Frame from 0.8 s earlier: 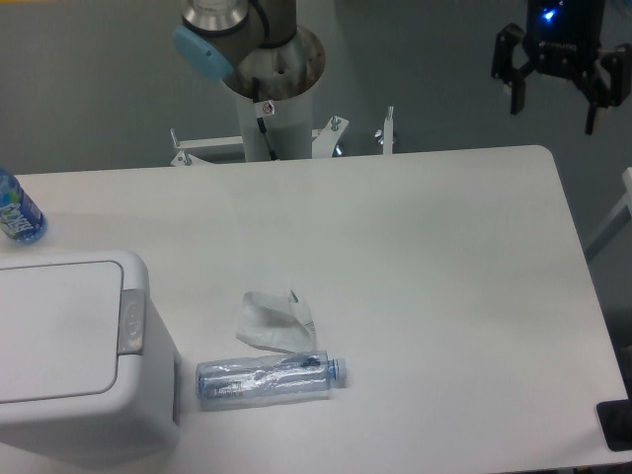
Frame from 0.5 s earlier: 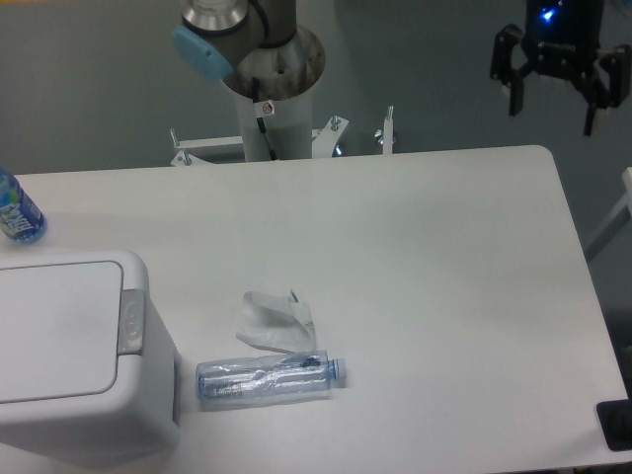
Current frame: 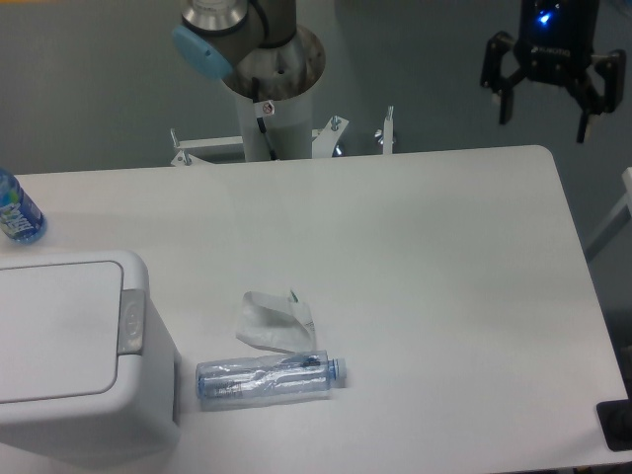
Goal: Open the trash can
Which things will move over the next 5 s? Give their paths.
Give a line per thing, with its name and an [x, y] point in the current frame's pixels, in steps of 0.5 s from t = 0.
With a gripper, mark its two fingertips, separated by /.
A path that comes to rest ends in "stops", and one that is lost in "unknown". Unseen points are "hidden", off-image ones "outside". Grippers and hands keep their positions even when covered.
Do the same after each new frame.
gripper: [586, 135]/[515, 118] [529, 169]/[447, 158] [418, 219]/[336, 206] [319, 269]/[238, 249] [257, 314]/[177, 296] [234, 327]/[155, 307] [225, 332]/[147, 313] [217, 333]/[140, 313] [211, 338]/[134, 318] stops

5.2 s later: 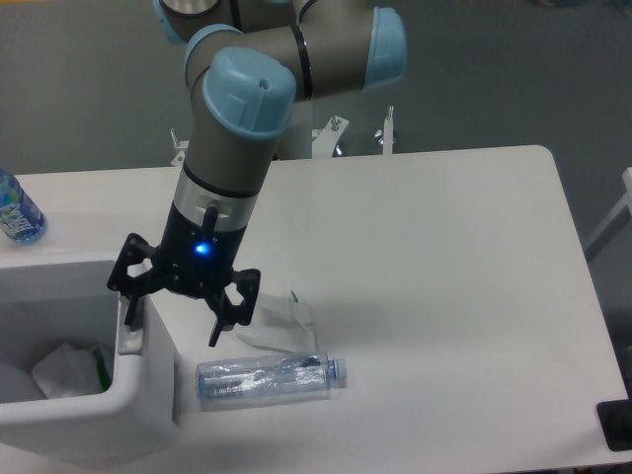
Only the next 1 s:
gripper: [211, 338]/[135, 318] [241, 330]/[156, 310] [426, 281]/[339, 286]

